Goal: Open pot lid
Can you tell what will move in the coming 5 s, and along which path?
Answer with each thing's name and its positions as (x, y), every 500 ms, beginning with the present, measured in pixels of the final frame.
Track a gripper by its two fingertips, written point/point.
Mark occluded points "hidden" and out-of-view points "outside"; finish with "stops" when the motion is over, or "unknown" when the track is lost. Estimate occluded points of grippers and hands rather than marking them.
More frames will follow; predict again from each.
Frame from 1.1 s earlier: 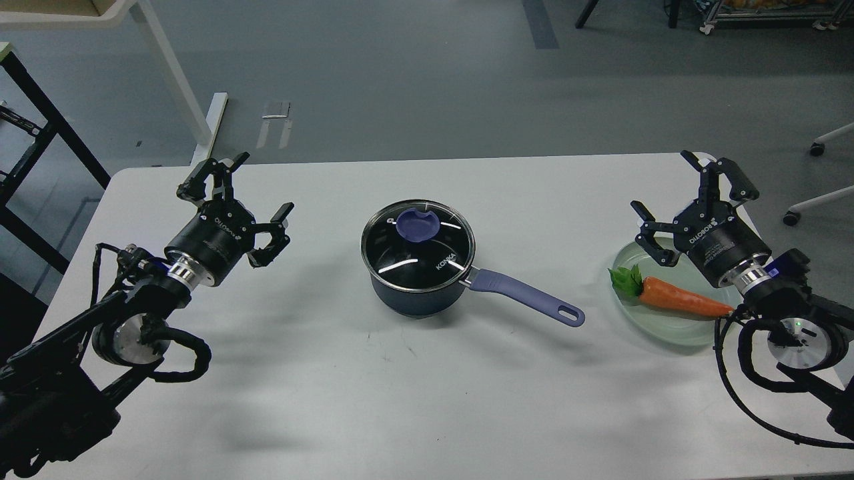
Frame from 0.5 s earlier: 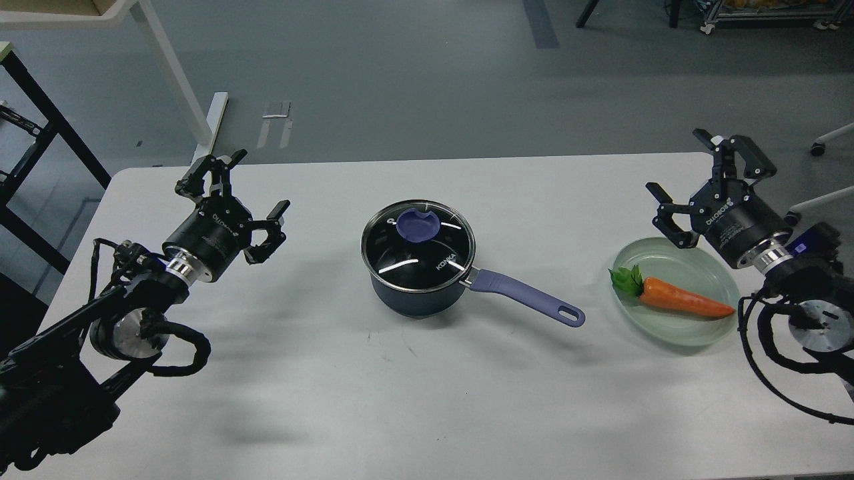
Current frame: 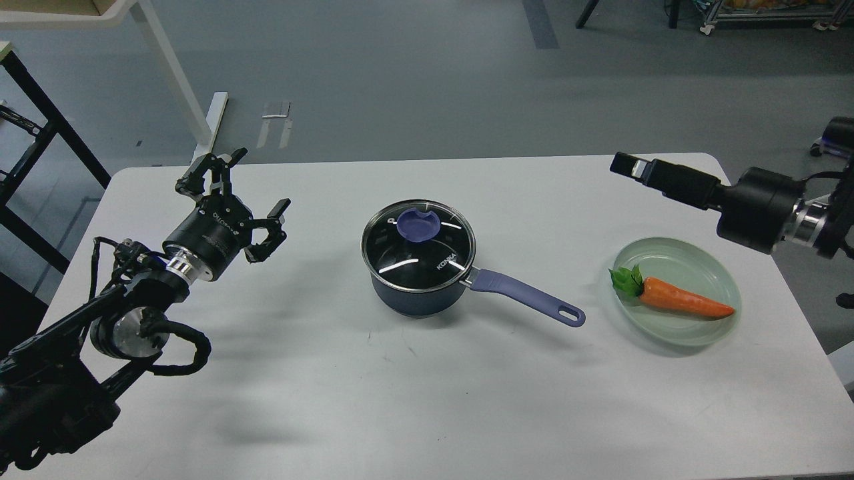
robot's left gripper: (239, 151)/(280, 197) (237, 147)/(279, 193) (227, 139)/(270, 186) (221, 112)/(265, 160) (231, 108)/(260, 161) (330, 90)/(316, 122) (437, 226)/(410, 180) (443, 239)/(418, 193) (442, 245)/(418, 203) (439, 235)/(424, 210) (443, 228)/(430, 204)
robot's right gripper: (620, 153)/(640, 168) (538, 291)/(562, 254) (518, 307)/(534, 277) (525, 311)/(535, 293) stops

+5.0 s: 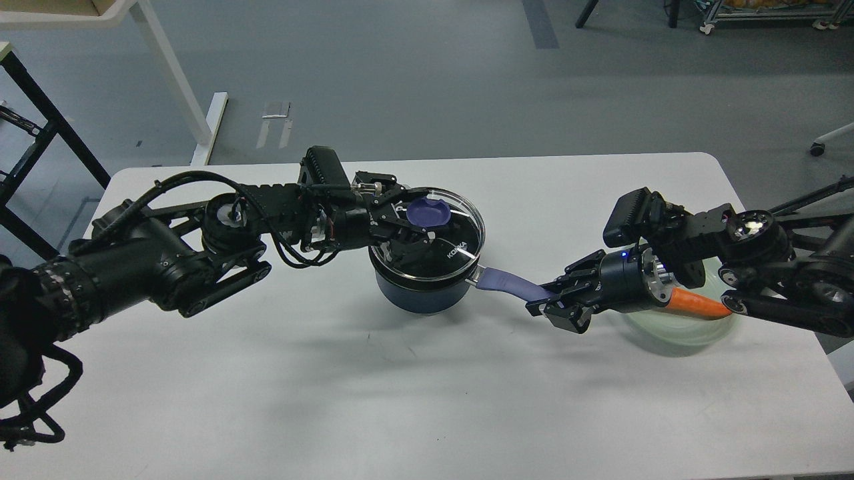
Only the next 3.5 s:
glass pot lid with blue knob: (428, 235) (315, 231) (234, 286) (206, 311) stops
robot's left gripper: (443, 226)/(430, 203) (325, 207)/(308, 184) (236, 276)/(217, 257) (213, 315)/(179, 284) (231, 273)/(191, 245) (205, 79)/(198, 123) (229, 61)/(235, 113) (234, 94)/(257, 145)
robot's right gripper: (530, 310)/(538, 297) (532, 309)/(540, 295) (533, 309)/(541, 295) (535, 308)/(543, 294) (535, 308)/(543, 294) (534, 315)/(552, 285) (578, 233)/(611, 212) (656, 78)/(648, 131)

